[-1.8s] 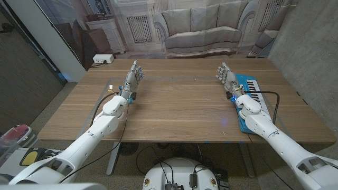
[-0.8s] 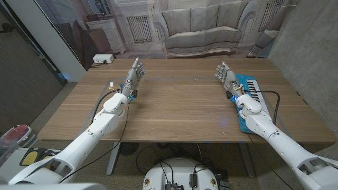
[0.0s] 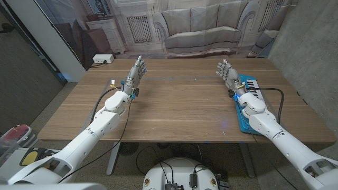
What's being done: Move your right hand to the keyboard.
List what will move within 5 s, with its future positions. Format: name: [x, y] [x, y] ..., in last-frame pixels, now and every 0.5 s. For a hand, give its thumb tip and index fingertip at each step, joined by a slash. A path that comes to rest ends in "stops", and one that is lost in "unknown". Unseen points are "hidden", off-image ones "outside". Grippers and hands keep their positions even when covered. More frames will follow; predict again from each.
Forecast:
right robot hand: [224, 60]/[219, 63] [224, 58]/[219, 62] [226, 57]/[221, 60] [228, 55]/[222, 59] [229, 54]/[224, 57] [231, 54]/[227, 56] [233, 53]/[229, 56] [236, 54]/[232, 56] [239, 54]/[235, 56] [241, 55]/[238, 57] [243, 56]/[241, 58]

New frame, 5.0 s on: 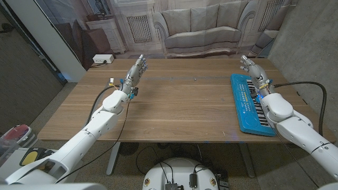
right robot hand: [243, 56]/[241, 58] [244, 57]/[244, 59] [244, 59]/[245, 59] [243, 61]/[246, 60] [241, 63]/[246, 61] [240, 65]/[246, 63] [240, 66]/[246, 63] [241, 68]/[248, 64] [241, 70]/[249, 66] [242, 72]/[250, 69] [241, 74]/[250, 71]

